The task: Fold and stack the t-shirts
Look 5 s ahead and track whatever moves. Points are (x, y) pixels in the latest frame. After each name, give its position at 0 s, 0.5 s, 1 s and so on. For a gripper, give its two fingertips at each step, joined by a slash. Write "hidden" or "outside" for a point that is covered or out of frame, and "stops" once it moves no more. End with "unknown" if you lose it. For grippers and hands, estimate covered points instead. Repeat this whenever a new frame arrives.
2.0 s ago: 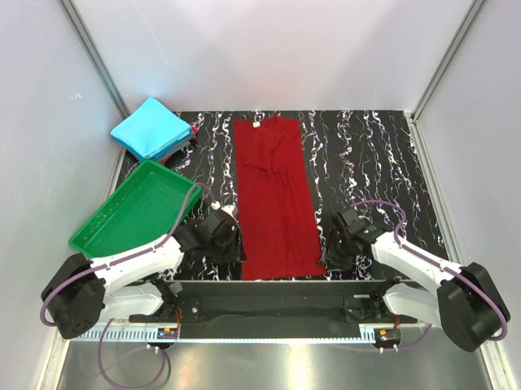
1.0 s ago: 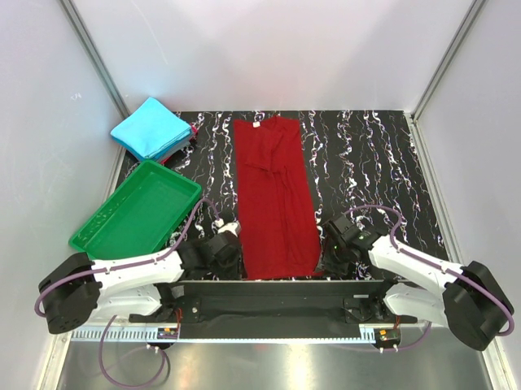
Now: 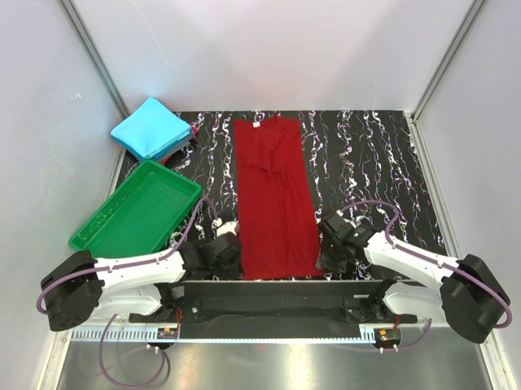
red t-shirt: (276, 200) (274, 200) (272, 201) (272, 201) (270, 189) (270, 174) (269, 167) stops
left gripper: (244, 275)/(243, 272) (241, 275)/(239, 272) (237, 275)/(236, 272) (236, 275)/(235, 272) (240, 237)/(239, 234) (243, 188)/(243, 185) (239, 169)/(238, 166) (234, 167)/(234, 163) (232, 165)/(232, 161) (239, 171)/(239, 165) (240, 160)/(240, 154)
right gripper: (316, 268)/(320, 260) (314, 270)/(317, 264) (312, 272)/(315, 267) (312, 272)/(314, 268) (302, 239)/(303, 235) (302, 193)/(302, 189) (301, 170)/(302, 166) (300, 162)/(301, 159) (302, 160)/(303, 156) (299, 164)/(302, 158) (297, 164)/(300, 157)

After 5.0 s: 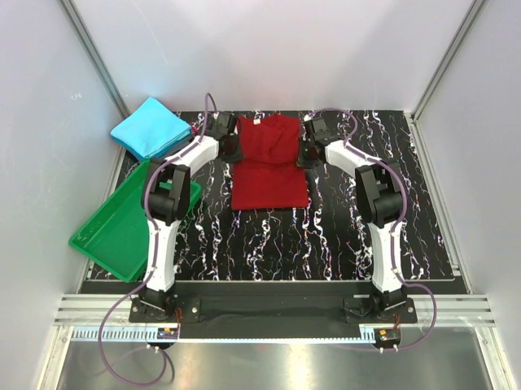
red t-shirt: (269, 164) (269, 164) (269, 164) (269, 164) (269, 164) (269, 164) (269, 164) (269, 164) (269, 164) (269, 165) (276, 176)
left gripper: (241, 161)/(241, 155) (235, 152)/(233, 142) (235, 181)/(234, 167) (238, 210)/(236, 195) (239, 211)/(236, 199) (238, 211)/(235, 201) (235, 211)/(233, 203) (234, 210)/(232, 204) (234, 210)/(232, 205) (233, 210)/(232, 207) (239, 219)/(238, 216)
right gripper: (296, 166)/(300, 158) (305, 162)/(308, 151) (309, 185)/(314, 169) (309, 202)/(316, 187) (306, 207)/(314, 196) (306, 207)/(313, 198) (306, 206)/(312, 199) (306, 206)/(311, 199) (305, 206)/(310, 200) (307, 209)/(310, 205) (315, 221)/(318, 218)

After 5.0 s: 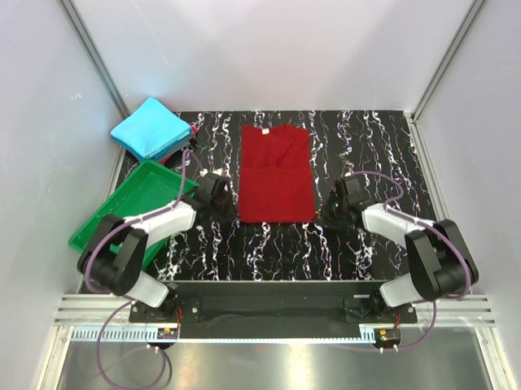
red t-shirt: (276, 175) (281, 189) (282, 189) (282, 174) (283, 166) (284, 160) (284, 160) (284, 161) (285, 165) (286, 178) (287, 197)
left gripper: (239, 219)/(238, 215) (241, 228)/(240, 225) (243, 212)/(242, 209) (244, 156)/(243, 154) (248, 137)/(247, 135) (244, 135)/(245, 130) (244, 149)/(243, 137) (253, 172)/(247, 156) (250, 182)/(247, 173) (249, 197)/(246, 188) (250, 208)/(245, 190)
right gripper: (315, 220)/(317, 217) (321, 230)/(323, 227) (325, 218)/(327, 215) (324, 167)/(326, 164) (322, 149)/(324, 146) (321, 144)/(325, 137) (316, 155)/(324, 138) (312, 173)/(321, 155) (316, 183)/(322, 172) (321, 196)/(327, 186) (326, 204)/(337, 185)

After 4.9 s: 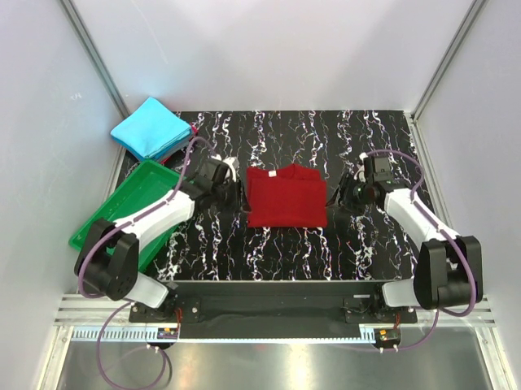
red t-shirt: (287, 197) (287, 197) (287, 197) (287, 197) (287, 197) (287, 197) (279, 178) (274, 164) (274, 156) (277, 154) (278, 157)
left gripper: (250, 212)/(245, 194) (249, 181)/(246, 164) (256, 180)/(253, 165) (256, 184)/(255, 173) (256, 181)/(254, 178) (253, 177)/(252, 173) (240, 155)/(238, 153) (237, 140)/(236, 137) (244, 122)/(242, 119) (259, 117)/(256, 113) (247, 132)/(249, 123)
right gripper: (326, 206)/(339, 187) (319, 192)/(329, 173) (319, 184)/(328, 169) (319, 184)/(326, 175) (320, 184)/(323, 179) (321, 174)/(324, 171) (310, 148)/(314, 145) (306, 140)/(309, 136) (313, 136)/(315, 134) (318, 152)/(320, 148) (321, 157)/(324, 147)

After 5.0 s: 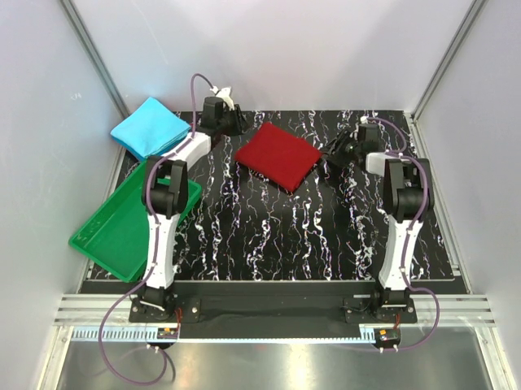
red t-shirt: (278, 157) (280, 159) (285, 164) (286, 165) (286, 165) (287, 174) (288, 179) stops
left gripper: (246, 133)/(248, 124) (246, 148)/(248, 137) (246, 169)/(247, 155) (253, 166)/(252, 149) (248, 176)/(248, 166) (249, 180)/(248, 167) (256, 170)/(255, 154) (259, 159)/(259, 147) (258, 156)/(257, 148) (260, 156)/(259, 146) (265, 156)/(262, 144)
right gripper: (321, 157)/(324, 147) (322, 160)/(329, 149) (313, 176)/(325, 158) (314, 178)/(326, 158) (314, 184)/(322, 169) (318, 197)/(324, 184) (320, 189)/(328, 173) (321, 175)/(329, 163) (323, 174)/(329, 165) (322, 172)/(330, 162) (319, 168)/(330, 156)

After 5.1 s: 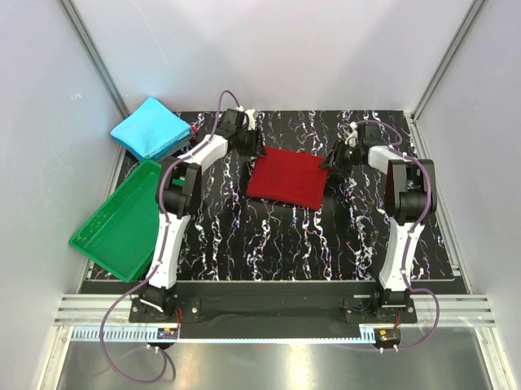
red t-shirt: (288, 178) (288, 178) (288, 178) (288, 178) (288, 177) (284, 169) (278, 163) stops
left gripper: (266, 156)/(262, 144) (267, 148)/(262, 135) (267, 151)/(262, 139) (267, 150)/(263, 141) (263, 149)/(260, 144) (253, 143)/(251, 139) (246, 144)/(245, 139) (250, 150)/(247, 139) (252, 156)/(249, 140) (244, 165)/(243, 150) (246, 161)/(243, 146)
right gripper: (319, 167)/(330, 155) (327, 161)/(337, 149) (326, 160)/(335, 151) (327, 161)/(334, 153) (326, 158)/(331, 153) (320, 147)/(324, 143) (314, 142)/(318, 138) (314, 148)/(322, 140) (315, 155)/(326, 142) (314, 169)/(324, 156) (312, 166)/(322, 151)

